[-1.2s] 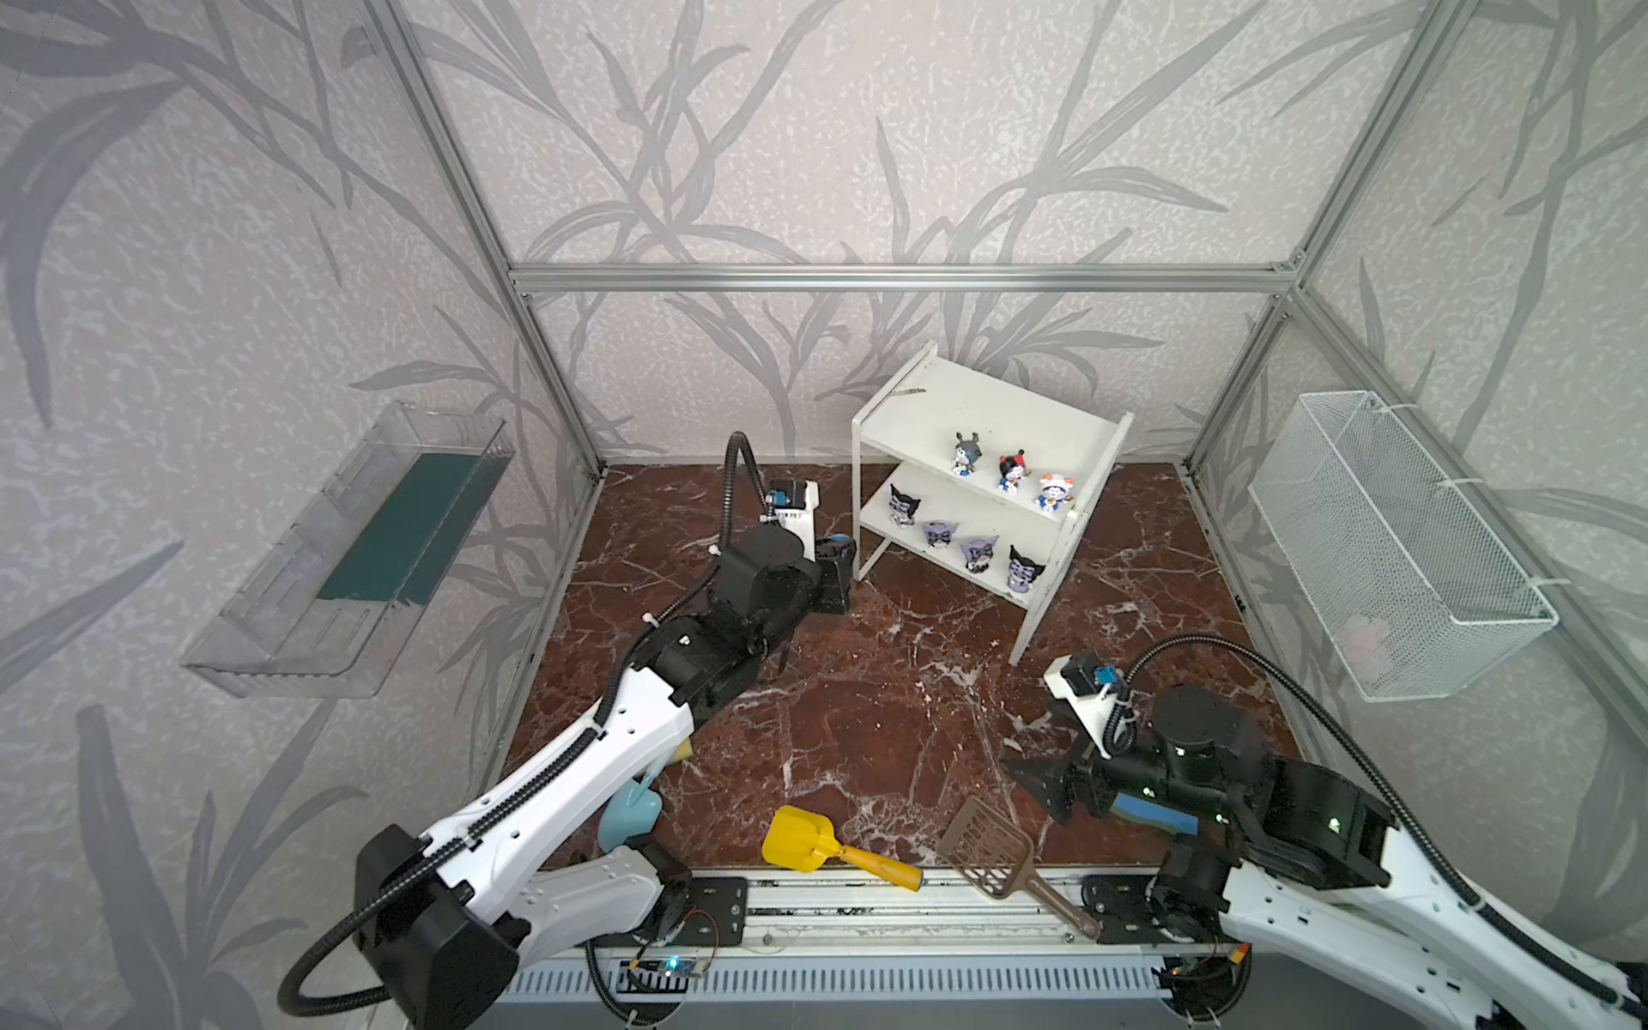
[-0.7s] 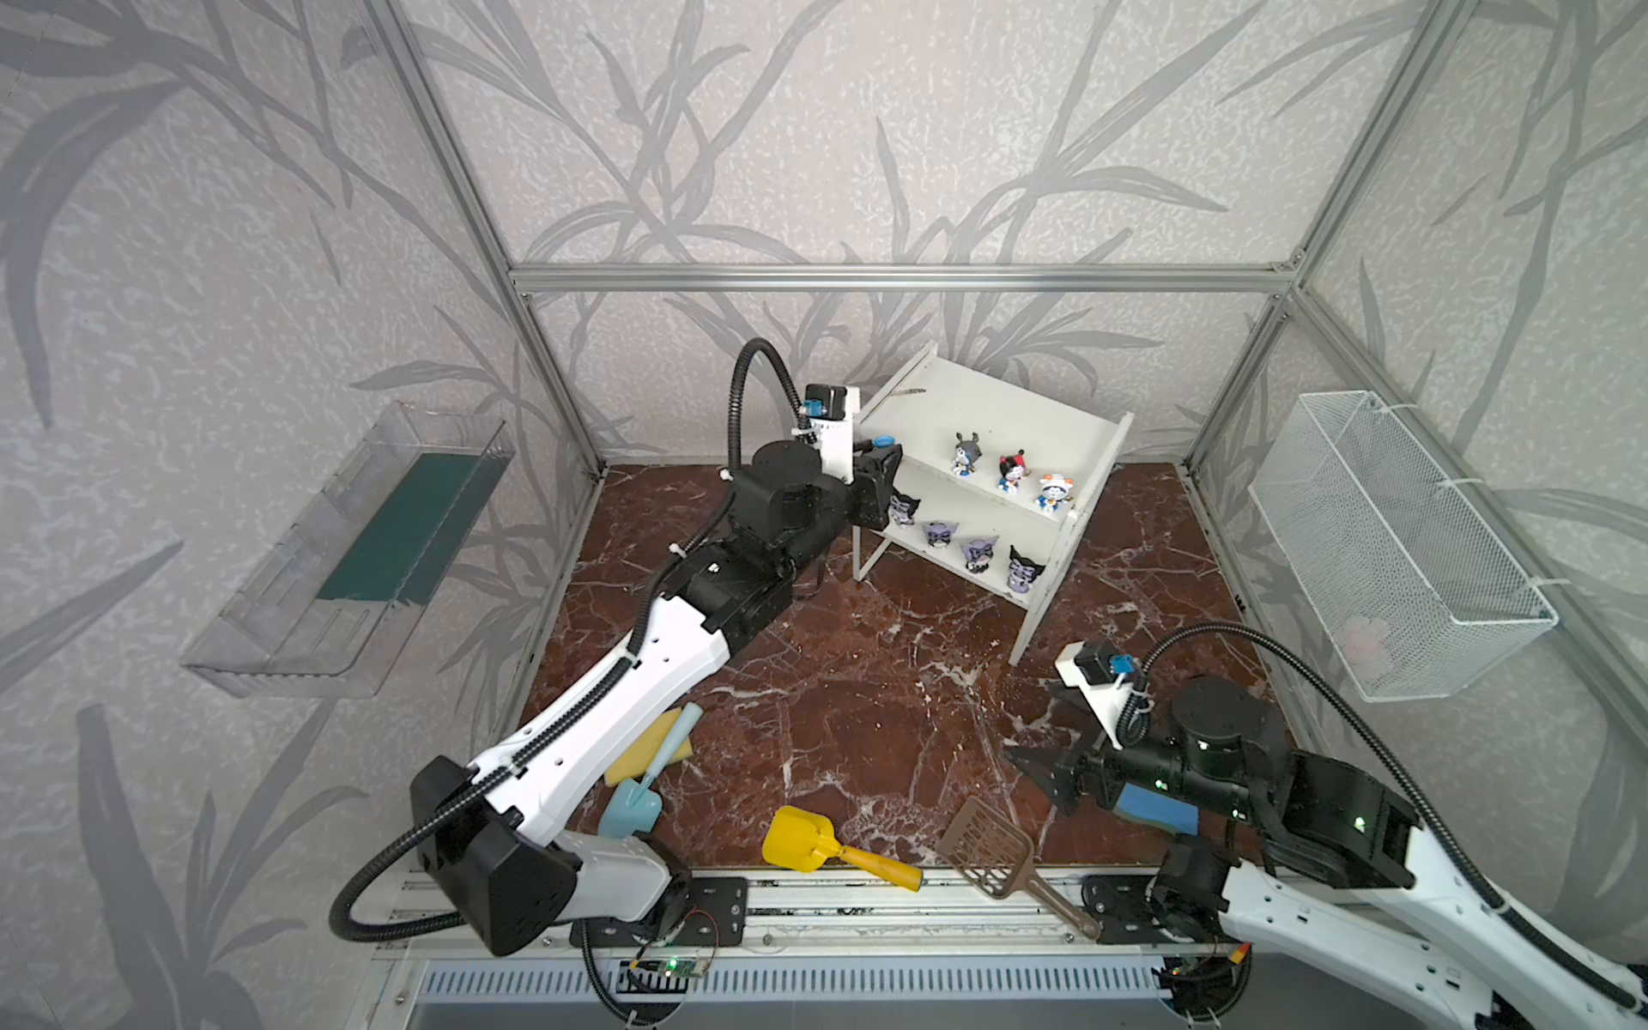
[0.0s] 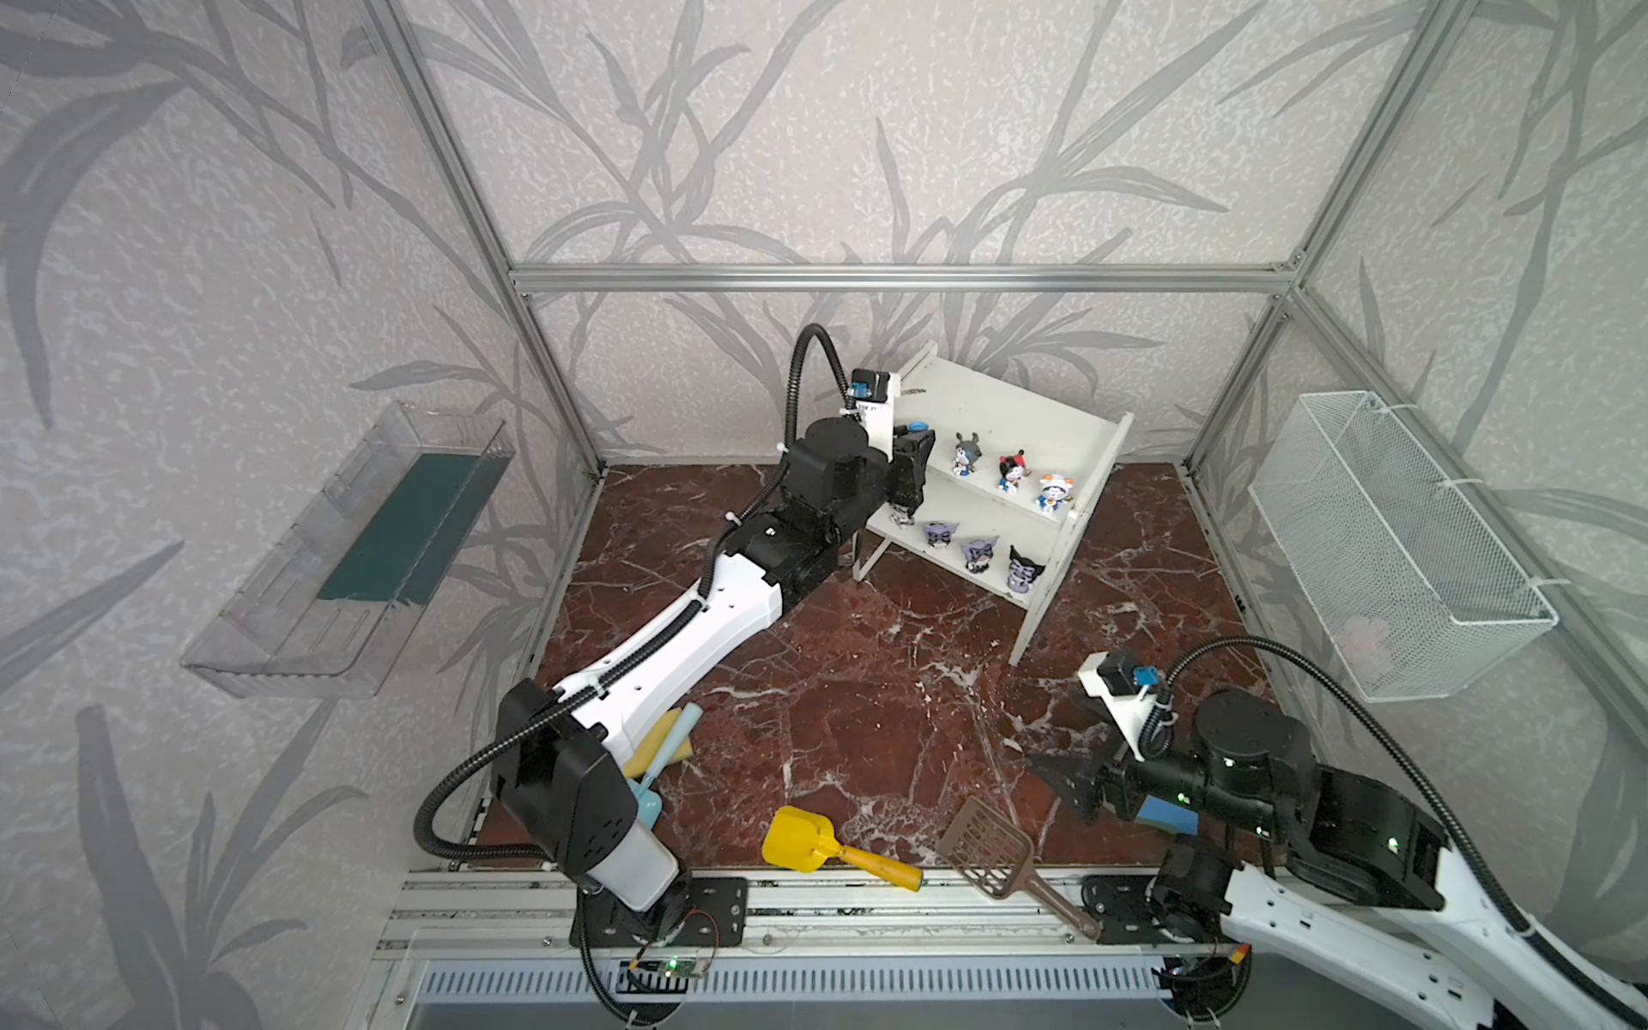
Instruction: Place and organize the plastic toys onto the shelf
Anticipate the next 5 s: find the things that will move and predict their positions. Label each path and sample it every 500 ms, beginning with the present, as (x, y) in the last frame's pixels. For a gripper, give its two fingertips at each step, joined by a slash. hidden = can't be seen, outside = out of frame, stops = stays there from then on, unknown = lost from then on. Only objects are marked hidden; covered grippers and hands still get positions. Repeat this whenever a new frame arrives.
robot's left gripper: (914, 430)/(934, 434) (922, 426)/(941, 430) (927, 424)/(946, 428) (922, 423)/(950, 428) (916, 420)/(952, 427) (851, 407)/(924, 421) (688, 526)/(764, 521) (643, 609)/(711, 598) (634, 612)/(701, 597) (656, 626)/(721, 619) (654, 609)/(718, 603)
robot's right gripper: (1026, 758)/(1066, 699) (1031, 758)/(1071, 700) (1032, 759)/(1072, 700) (1031, 759)/(1071, 700) (1031, 759)/(1071, 700) (1030, 742)/(1077, 691) (1110, 663)/(1182, 681) (1074, 615)/(1136, 623) (1063, 612)/(1124, 614) (1071, 606)/(1133, 606) (1071, 595)/(1132, 595)

